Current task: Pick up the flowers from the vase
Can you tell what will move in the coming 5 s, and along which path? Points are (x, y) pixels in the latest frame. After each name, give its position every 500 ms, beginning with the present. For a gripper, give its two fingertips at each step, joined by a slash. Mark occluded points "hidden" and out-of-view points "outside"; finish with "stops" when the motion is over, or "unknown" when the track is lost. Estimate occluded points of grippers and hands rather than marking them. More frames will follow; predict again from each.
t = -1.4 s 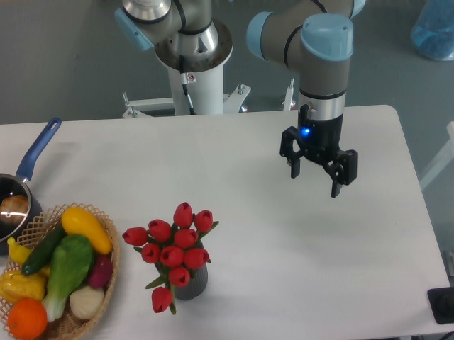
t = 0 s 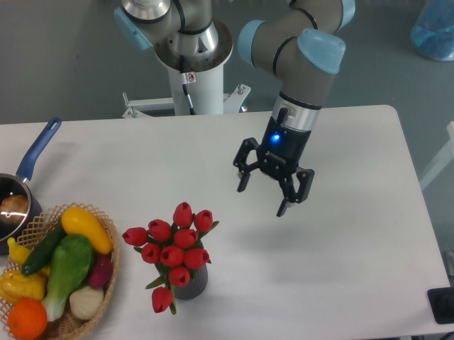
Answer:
red tulip bouquet: (174, 251) (174, 251) (174, 251) (174, 251) (167, 255) (168, 251) (172, 241) (180, 229) (194, 219) (209, 208) (222, 198)
gripper: (280, 214)/(244, 192) (230, 230)/(196, 203) (209, 248)/(175, 217) (204, 257)/(174, 229) (178, 249)/(174, 246) (180, 244)/(180, 244) (181, 234)/(181, 234) (184, 222)/(184, 222) (193, 217)/(193, 217) (205, 209)/(205, 209) (213, 201)/(213, 201)

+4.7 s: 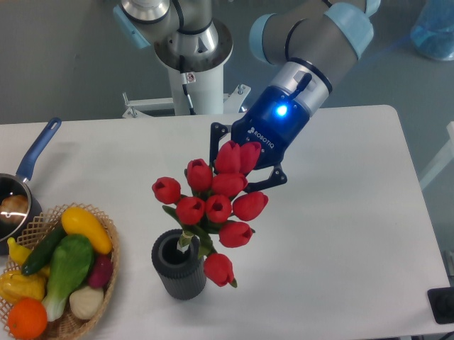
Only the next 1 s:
red tulip bouquet: (214, 203) (234, 189) (276, 175)
gripper: (209, 203)/(209, 203) (217, 195)/(217, 195) (264, 178)/(264, 178)

